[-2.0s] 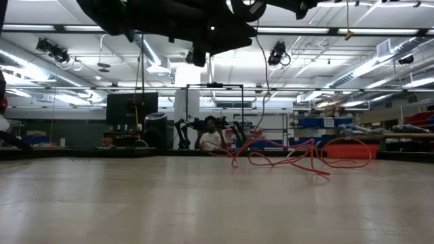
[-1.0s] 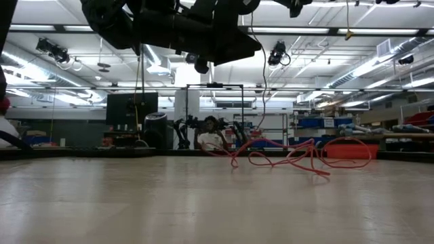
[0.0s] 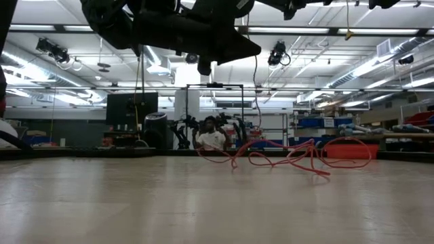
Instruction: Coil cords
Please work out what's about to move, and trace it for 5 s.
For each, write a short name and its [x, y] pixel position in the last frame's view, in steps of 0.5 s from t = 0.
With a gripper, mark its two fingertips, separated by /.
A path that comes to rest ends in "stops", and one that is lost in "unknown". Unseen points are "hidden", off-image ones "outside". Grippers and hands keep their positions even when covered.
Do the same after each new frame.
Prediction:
red cord: [285, 141] [282, 142] [279, 143] [275, 143] [276, 142] [278, 141] [275, 138] [273, 136] [283, 136] [293, 136] [302, 136]
black spool: [237, 1] [249, 19] [261, 36] [265, 49] [250, 37] [244, 17] [252, 4] hidden hidden hidden hidden
robot's left gripper: [260, 51]/[260, 50] [246, 71]/[246, 71] [232, 42]/[232, 42] [231, 33]/[231, 33] [253, 16]/[253, 16] [267, 14]/[267, 14] [263, 24]/[262, 24] [269, 11]/[268, 9] [262, 19]/[261, 16] [258, 20]/[258, 18] outside
robot's right gripper: outside outside [270, 29]/[270, 29] [277, 50]/[277, 50] [270, 35]/[270, 35] [264, 8]/[264, 8] outside outside outside outside outside

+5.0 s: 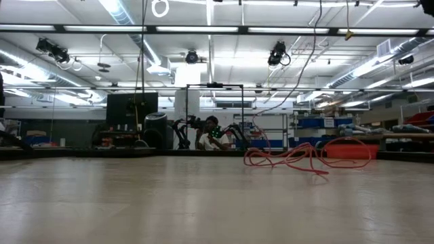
black spool: hidden hidden [277, 4] [276, 1] [269, 7] [273, 2] [272, 1] [272, 2] [268, 8] [259, 13] [254, 8]
robot's left gripper: outside [251, 13]/[254, 9] [253, 16]/[256, 12] [253, 17]/[256, 13] [254, 15]/[257, 11] [253, 20]/[256, 16] [253, 15]/[256, 11] [256, 10]/[258, 6] [256, 3]/[256, 3] [248, 6]/[248, 6] outside
robot's right gripper: outside outside [290, 0]/[290, 0] outside [280, 5]/[280, 5] outside outside outside [278, 8]/[278, 8] [291, 8]/[287, 13] [288, 66]/[289, 69]

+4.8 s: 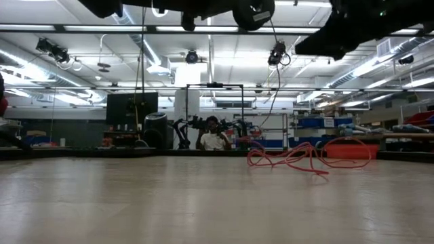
red cord: [297, 141] [296, 140] [297, 140] [298, 140] [294, 139] [290, 138] [289, 136] [297, 137] [297, 141] [291, 142] [298, 142]
black spool: [254, 9] [254, 5] [253, 2] [252, 0] [248, 20] [243, 40] [240, 56] [242, 54] [254, 17] [258, 19] [260, 23]
robot's left gripper: [243, 2]/[243, 2] outside outside outside [225, 15]/[225, 15] [226, 35]/[226, 35] [233, 51]/[233, 51] [237, 46]/[237, 46] [242, 7]/[242, 7] [248, 11]/[248, 11] [252, 14]/[252, 14]
robot's right gripper: [295, 49]/[295, 52] [278, 80]/[279, 82] [272, 88]/[273, 88] [274, 94]/[274, 94] [235, 82]/[235, 82] [233, 44]/[233, 44] [241, 22]/[241, 22] [289, 40]/[289, 40] [272, 62]/[272, 62] [247, 46]/[247, 46] [282, 52]/[282, 54]

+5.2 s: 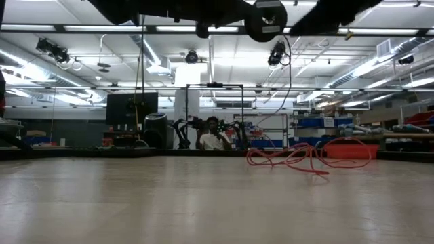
red cord: [299, 142] [299, 142] [298, 141] [298, 139] [296, 136] [293, 134] [293, 134] [293, 134] [292, 134] [293, 135] [288, 134]
black spool: [266, 20] [265, 21] [264, 19] [268, 9] hidden hidden hidden hidden hidden [264, 0] [277, 7]
robot's left gripper: [257, 11]/[257, 11] [257, 8]/[257, 8] [256, 11]/[257, 11] [252, 20]/[258, 16] [256, 23]/[261, 16] [249, 71]/[256, 68] [240, 79]/[248, 78] [242, 80]/[250, 78] [241, 90]/[249, 88] [245, 96]/[246, 96] [222, 84]/[222, 84]
robot's right gripper: [291, 33]/[290, 35] [282, 14]/[280, 18] [273, 22]/[272, 22] [282, 11]/[282, 11] outside outside outside outside outside outside outside

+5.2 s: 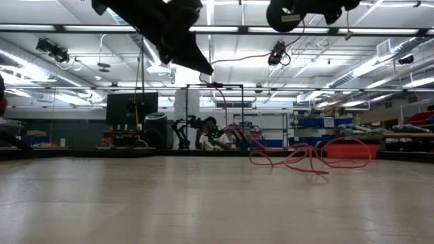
red cord: [285, 132] [283, 128] [275, 129] [260, 134] [259, 137] [260, 138] [260, 137] [263, 137] stops
black spool: [285, 12] [301, 31] [304, 40] [282, 24] [259, 10] [254, 1] hidden hidden hidden hidden hidden
robot's left gripper: [212, 73]/[212, 73] [205, 59]/[205, 59] outside outside outside outside [257, 3]/[259, 0] [247, 7]/[250, 4] [246, 12]/[248, 8] [247, 8]/[249, 2] [244, 15]/[247, 10]
robot's right gripper: [296, 9]/[296, 9] [314, 38]/[314, 38] [320, 48]/[320, 48] [293, 37]/[293, 37] [272, 17]/[272, 17] outside outside outside outside outside outside

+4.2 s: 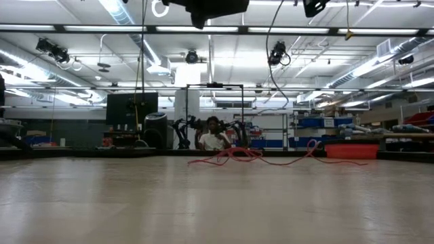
black spool: hidden hidden [262, 0] [266, 0] [272, 0] [278, 1] [273, 2] [264, 3] [266, 1] [264, 3] [260, 10]
robot's left gripper: [247, 8]/[249, 2] [247, 8]/[249, 2] [245, 13]/[248, 7] outside [249, 2]/[249, 2] outside outside outside outside outside [249, 9]/[249, 9]
robot's right gripper: outside outside outside [271, 4]/[271, 4] [281, 6]/[278, 11] [301, 58]/[301, 59] [308, 93]/[308, 92] [293, 66]/[294, 66] [278, 71]/[280, 70] [275, 67]/[275, 67] [266, 69]/[266, 69]

